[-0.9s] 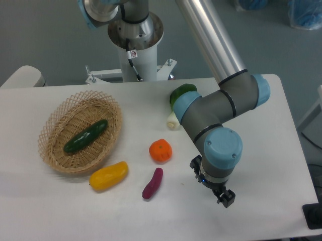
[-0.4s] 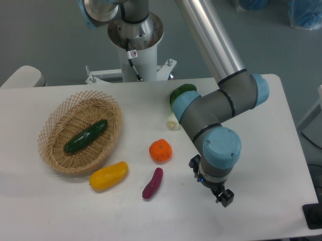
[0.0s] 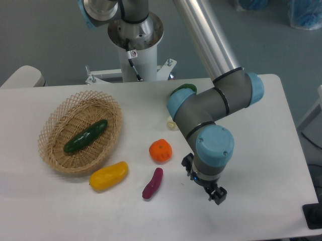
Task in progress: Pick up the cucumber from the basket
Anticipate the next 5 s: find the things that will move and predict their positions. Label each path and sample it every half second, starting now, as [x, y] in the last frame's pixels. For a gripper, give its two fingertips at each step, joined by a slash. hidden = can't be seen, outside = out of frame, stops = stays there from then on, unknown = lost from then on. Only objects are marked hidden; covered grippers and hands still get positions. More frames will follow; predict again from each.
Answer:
green cucumber: [86, 137] [86, 137] [86, 137] [86, 137] [86, 137] [86, 137] [85, 137] [85, 137] [100, 144] [126, 155] [165, 173]
gripper: [212, 198]/[192, 175] [180, 179]/[161, 157] [141, 142]/[122, 123] [102, 135]/[83, 118] [93, 143]/[76, 125] [91, 146]/[74, 129] [88, 148]/[73, 133] [81, 145]/[77, 141] [93, 147]/[89, 144] [126, 163]/[120, 159] [162, 182]/[157, 178]

